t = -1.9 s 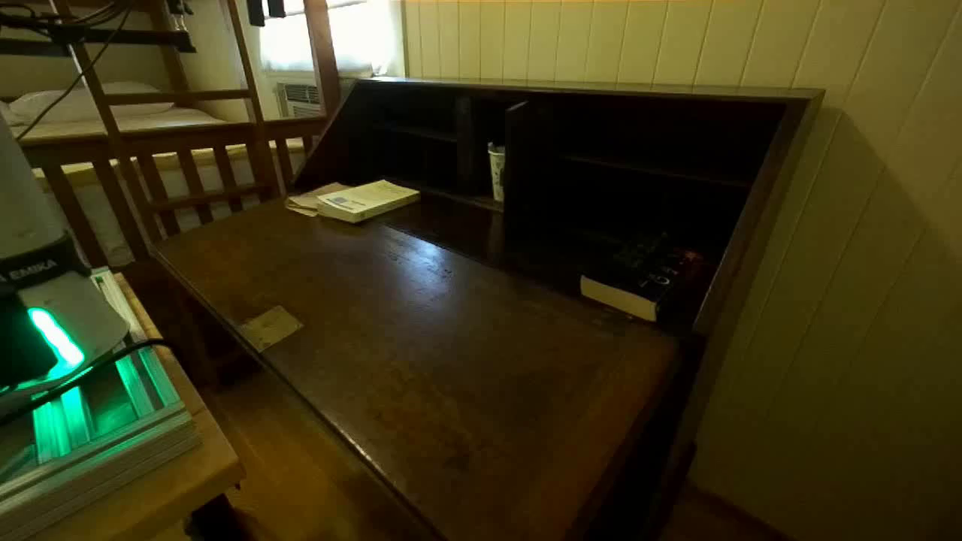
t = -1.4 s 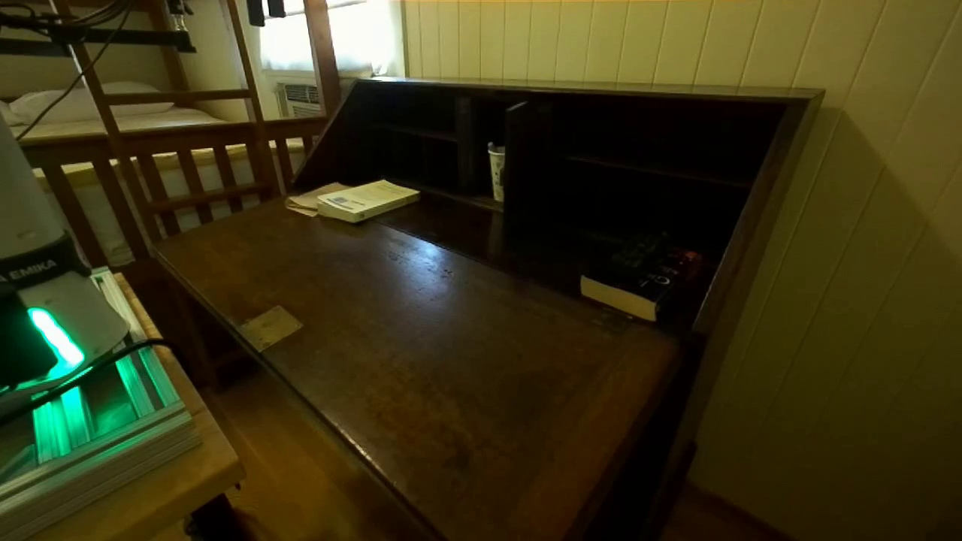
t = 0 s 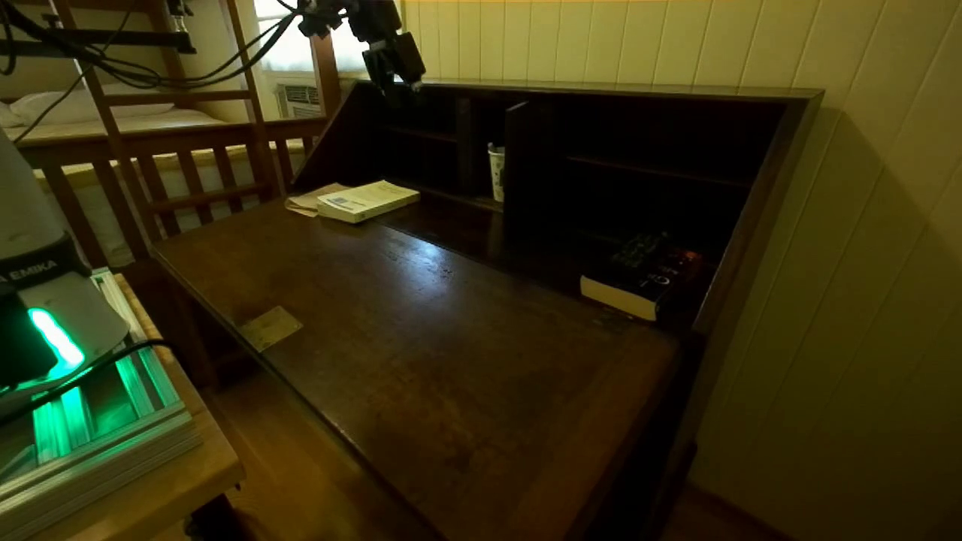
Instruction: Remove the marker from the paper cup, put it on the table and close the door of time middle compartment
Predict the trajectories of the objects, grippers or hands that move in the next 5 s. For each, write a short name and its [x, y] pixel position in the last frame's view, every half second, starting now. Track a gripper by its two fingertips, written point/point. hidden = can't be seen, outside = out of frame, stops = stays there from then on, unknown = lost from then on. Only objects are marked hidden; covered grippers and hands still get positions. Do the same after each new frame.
gripper: [422, 106]/[400, 109] [429, 114]/[407, 117] [435, 110]/[413, 112] [453, 112]/[431, 109] [469, 118]/[446, 114] [487, 112]/[462, 108] [484, 128]/[461, 120] [489, 137]/[465, 129] [498, 141]/[474, 133] stops

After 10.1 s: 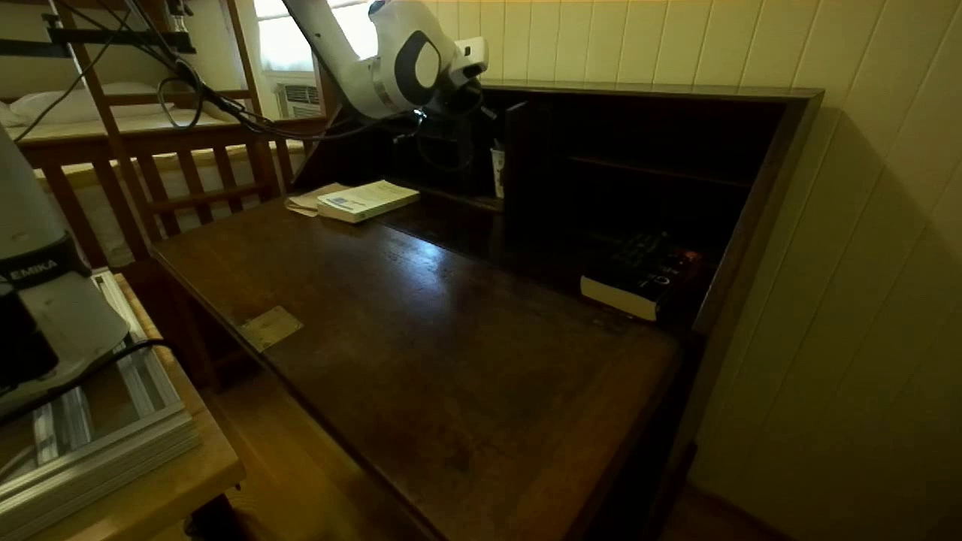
marker with black cap: [502, 165] [502, 163] [499, 155] [496, 151] [493, 145] [490, 139] [489, 128] [484, 122] [478, 119] [470, 120] [457, 129]
gripper: [500, 138]/[496, 135] [498, 134]/[493, 133] [493, 128]/[488, 127] [487, 122]/[482, 121] [486, 110]/[480, 110] [477, 107]/[472, 109] [476, 97]/[470, 99] [472, 92]/[466, 95] [465, 88]/[459, 92] [456, 88]/[451, 93] [446, 94]/[440, 99]

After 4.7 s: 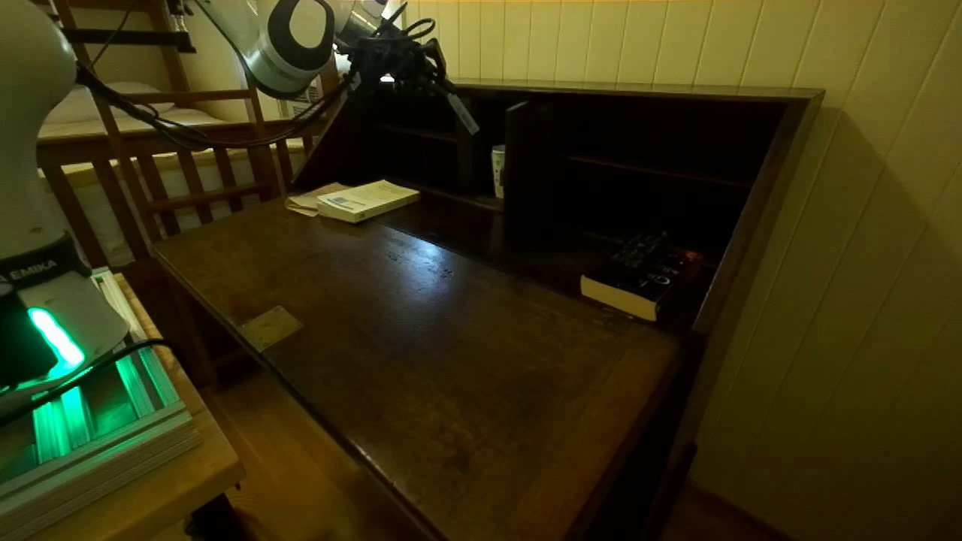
marker with black cap: [466, 122] [448, 136] [431, 151] [415, 164] [410, 173] [409, 180] [411, 190] [416, 203] [419, 213] stops
gripper: [452, 90]/[447, 95] [438, 100]/[432, 105] [417, 114]/[412, 118] [407, 130]/[401, 133] [404, 141]/[397, 144] [405, 148]/[398, 151] [406, 156]/[399, 159] [416, 159]/[406, 165] [428, 152]/[401, 167] [429, 143]/[397, 159] [430, 129]/[399, 140]

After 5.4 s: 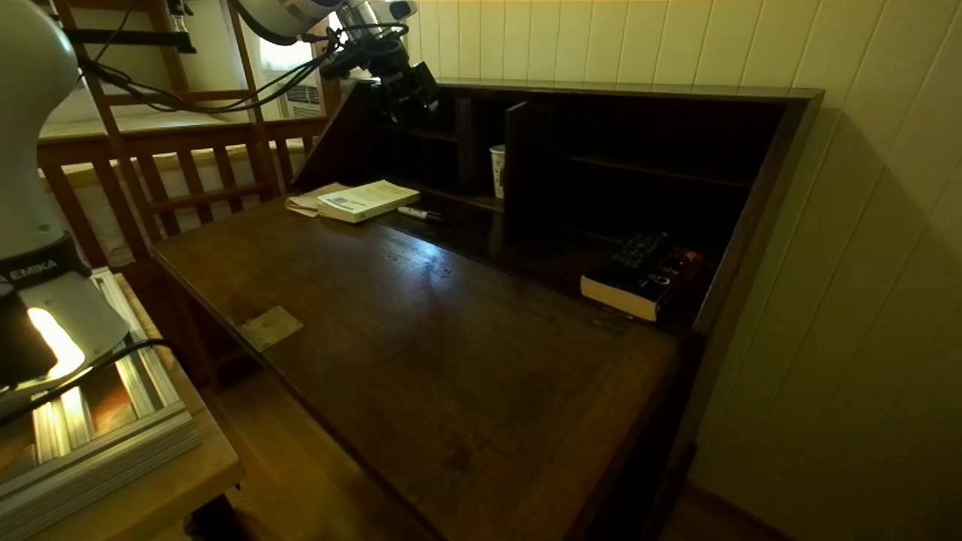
gripper: [437, 122]/[410, 130] [438, 115]/[413, 122] [441, 103]/[417, 104] [443, 93]/[415, 91] [458, 76]/[428, 80] [458, 76]/[428, 80] [467, 80]/[436, 84] [491, 80]/[455, 84] [509, 86]/[467, 91] [503, 96]/[459, 98] [508, 98]/[463, 100]

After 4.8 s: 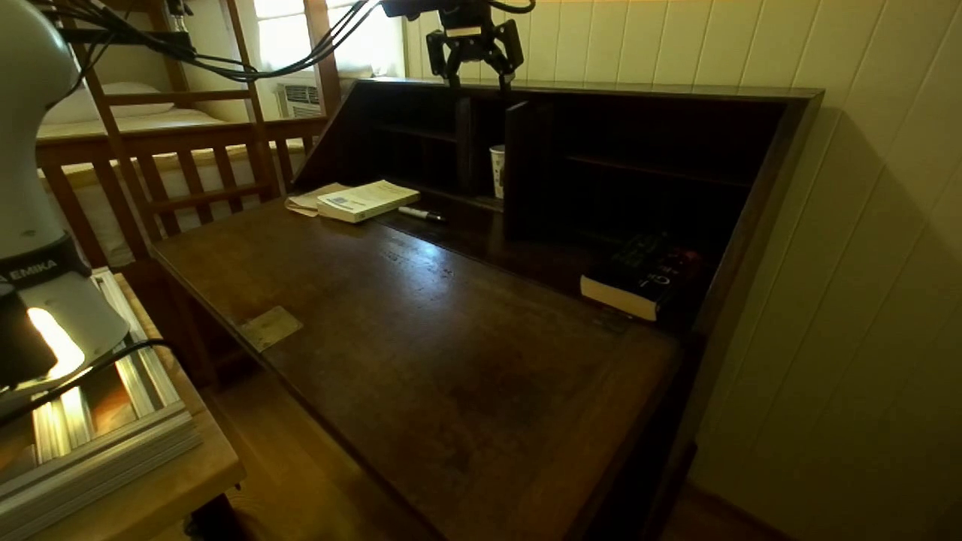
small dark wooden door: [517, 167] [517, 167] [517, 167] [517, 167] [516, 167] [505, 166] [495, 163] [491, 160] stops
gripper: [506, 98]/[461, 100] [508, 100]/[464, 100] [520, 103]/[474, 102] [522, 126]/[480, 121] [522, 127]/[480, 121] [504, 116]/[464, 109] [481, 109]/[442, 100] [476, 108]/[438, 99] [474, 109]/[437, 102] [474, 105]/[438, 97] [480, 100]/[446, 91]

